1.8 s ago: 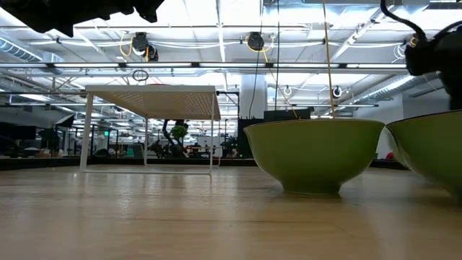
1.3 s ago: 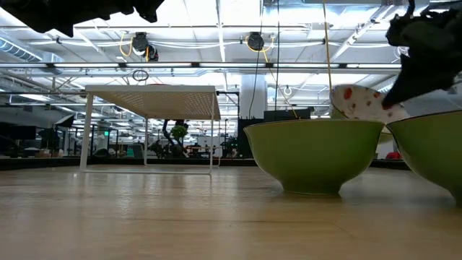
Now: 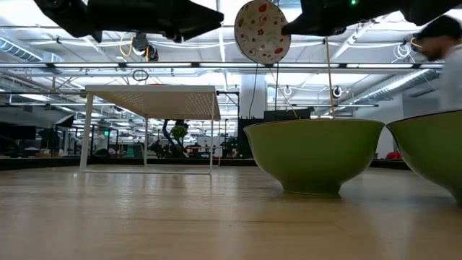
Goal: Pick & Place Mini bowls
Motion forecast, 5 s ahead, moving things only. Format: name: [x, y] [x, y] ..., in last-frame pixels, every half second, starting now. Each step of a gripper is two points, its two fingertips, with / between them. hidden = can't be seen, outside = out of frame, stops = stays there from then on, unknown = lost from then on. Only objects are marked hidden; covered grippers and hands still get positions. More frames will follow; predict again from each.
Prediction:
green bowl with floral interior: [263, 32] [259, 33] [250, 30] [219, 20] [180, 30] [180, 64] [180, 76] [182, 73] [180, 74] stops
robot's left gripper: [222, 21]/[224, 16] [234, 30]/[242, 27] [229, 33]/[231, 32] [200, 16]/[200, 16] [170, 26]/[170, 25] [169, 69]/[170, 68] [166, 77]/[168, 76] [165, 78]/[169, 75] [165, 76]/[169, 73] [169, 57]/[173, 54] outside
robot's right gripper: [287, 30]/[287, 30] [285, 27]/[285, 27] [279, 29]/[279, 29] [277, 34]/[278, 34] [279, 34]/[279, 34] [278, 31]/[279, 31] [278, 28]/[278, 29] [278, 28]/[278, 29] [278, 28]/[278, 29] [278, 29]/[278, 29] [285, 9]/[285, 9]

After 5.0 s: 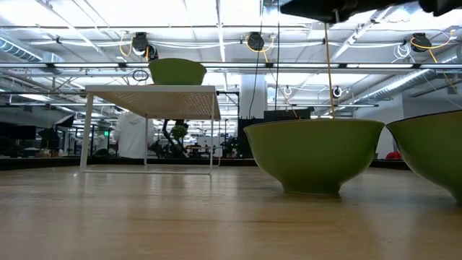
green bowl with floral interior: [437, 154] [437, 154] [437, 154] [437, 154] [441, 154] [451, 134] [451, 131] [411, 149] [384, 154] [368, 156] [364, 156]
robot's left gripper: outside [169, 15]/[172, 13] outside outside outside [197, 3]/outside stops
robot's right gripper: [285, 9]/[285, 9] outside/[324, 6] outside outside outside outside outside [390, 126]/[390, 126] [363, 126]/[363, 126] [359, 129]/[358, 130] [369, 134]/[368, 136]

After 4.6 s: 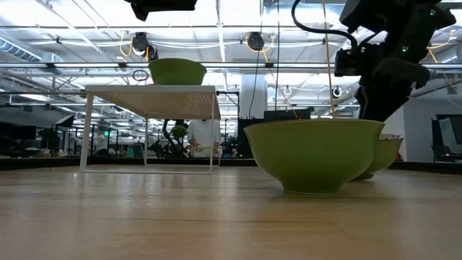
green bowl with floral interior: [365, 156] [364, 157] [364, 157] [377, 158] [366, 136] [333, 99] [300, 62] [285, 42] [275, 34] [266, 36] [256, 23]
robot's left gripper: [197, 5]/[198, 0] [197, 5]/[198, 0] [197, 7]/[197, 2] [197, 7]/[197, 2] [196, 7]/[197, 2] [202, 24]/[204, 18] [240, 29]/[246, 24] [247, 37]/[261, 26] [248, 39]/[261, 29] [242, 44]/[248, 41] [241, 44]/[241, 44]
robot's right gripper: [359, 129]/[358, 130] [368, 134]/[368, 136] [374, 147]/[376, 149] [374, 147]/[375, 148] [357, 134]/[357, 134] [319, 80]/[319, 80] [302, 34]/[302, 34] [302, 31]/[302, 31] [291, 22]/[291, 22] [287, 25]/[287, 25] [287, 13]/[288, 13]

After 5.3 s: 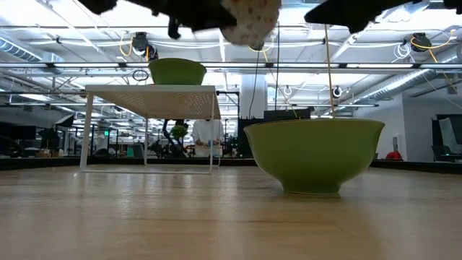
green bowl with floral interior: [250, 16] [205, 4] [191, 11] [186, 24] [184, 29] [183, 31] [182, 36] [181, 43] [181, 47] [182, 56] [181, 61]
robot's left gripper: [234, 19]/[235, 18] outside [172, 31]/[173, 30] [174, 39]/[175, 39] [174, 39]/[174, 39] [171, 41]/[172, 41] [169, 47]/[170, 47] [170, 51]/[170, 50] [169, 53]/[169, 53] [160, 66]/[160, 65] [154, 65]/[155, 64]
robot's right gripper: [307, 18]/[309, 17] [315, 16]/[317, 15] [317, 21]/[319, 21] [328, 26]/[330, 26] [347, 17]/[347, 17] [354, 14]/[354, 14] [359, 29]/[359, 29] [377, 12]/[377, 12] stops

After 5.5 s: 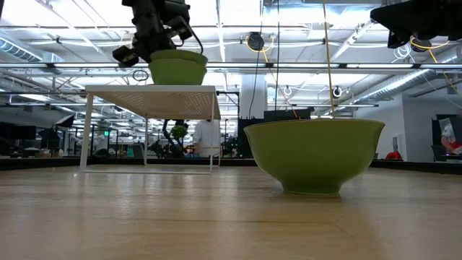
robot's left gripper: [158, 76]/[159, 76] [155, 77]/[157, 76] [151, 77]/[162, 71] [151, 72]/[162, 65] [152, 71]/[163, 64] [149, 68]/[160, 62] [163, 23]/[170, 13] outside [259, 57]/[263, 44] [280, 111]/[285, 105] [280, 129]/[285, 125]

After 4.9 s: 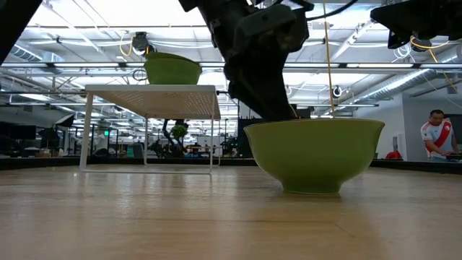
green bowl: [314, 155] [316, 155] [318, 155] [319, 155] [318, 155] [316, 155] [313, 155] [304, 145] [298, 147] [299, 155] [298, 155]
robot's left gripper: [281, 127]/[287, 123] [284, 128]/[290, 123] [278, 146]/[282, 143] [291, 139]/[296, 135] [280, 154]/[283, 152] [296, 145]/[300, 142] [296, 145]/[298, 144] [288, 153]/[289, 152] [286, 157]/[288, 153] [291, 151]/[292, 150] [292, 151]/[292, 150]

